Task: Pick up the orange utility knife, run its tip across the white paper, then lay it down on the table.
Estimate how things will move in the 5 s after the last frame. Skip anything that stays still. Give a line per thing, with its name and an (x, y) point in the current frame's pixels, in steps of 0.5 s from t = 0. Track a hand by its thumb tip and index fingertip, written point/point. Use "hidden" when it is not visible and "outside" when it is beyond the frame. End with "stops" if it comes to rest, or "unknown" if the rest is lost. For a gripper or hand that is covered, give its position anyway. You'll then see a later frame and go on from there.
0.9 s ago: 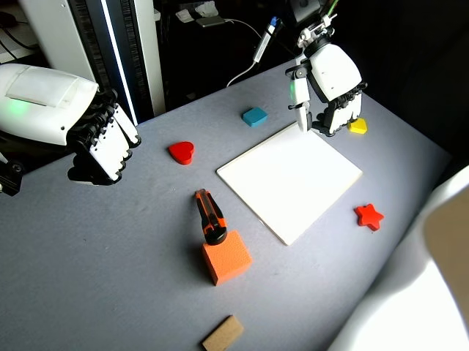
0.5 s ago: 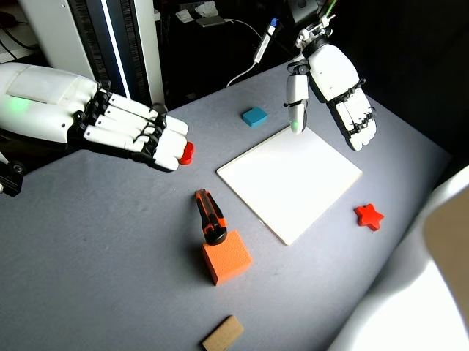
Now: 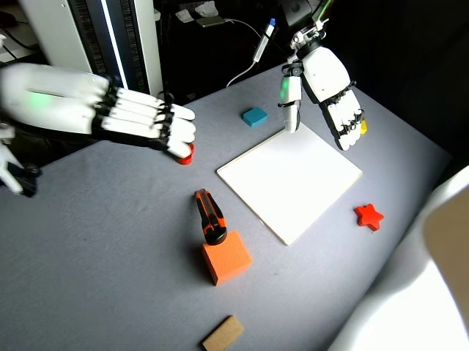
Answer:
orange and black utility knife: (210, 216) (210, 216) (210, 216) (210, 216) (210, 216) (210, 216) (215, 214) (210, 206) (235, 189) (258, 170) (274, 163)
orange cube: (226, 257) (226, 257) (226, 257) (226, 257) (226, 257) (226, 257) (227, 257) (221, 265) stops
left robot hand: (132, 135)/(192, 117) (165, 195)/(213, 178) (187, 207)/(231, 191) (197, 217)/(245, 197) (198, 223)/(251, 201) (199, 225)/(252, 201) (205, 223)/(244, 211) (209, 229)/(228, 213) (242, 219)/(249, 202) (279, 200)/(273, 185) (302, 190)/(290, 176)
right robot hand: (291, 132)/(343, 149) (284, 132)/(337, 151) (283, 134)/(336, 153) (284, 136)/(335, 154) (282, 136)/(332, 156) (280, 137)/(330, 156) (281, 136)/(331, 155) (281, 137)/(331, 156) (283, 138)/(334, 156) (304, 141)/(352, 154) (325, 144)/(372, 152)

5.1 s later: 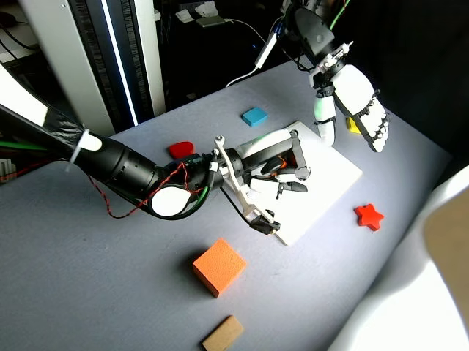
orange and black utility knife: (277, 162) (265, 166) (252, 170) (243, 171) (246, 164) (215, 188) (194, 193) (186, 199) (191, 205) (197, 210) (199, 211)
left robot hand: (306, 189)/(293, 175) (296, 190)/(283, 177) (285, 191)/(272, 178) (277, 191)/(264, 179) (276, 188)/(263, 177) (227, 217)/(236, 202) (198, 220)/(212, 204) (186, 222)/(207, 205) (184, 217)/(221, 198) (172, 209)/(212, 193) (118, 204)/(152, 191)
right robot hand: (329, 145)/(376, 151) (327, 145)/(374, 152) (325, 145)/(372, 153) (324, 145)/(370, 154) (322, 147)/(369, 157) (293, 152)/(340, 172) (260, 152)/(306, 180) (250, 150)/(295, 179) (256, 149)/(303, 176) (253, 150)/(300, 176) (256, 149)/(275, 148)

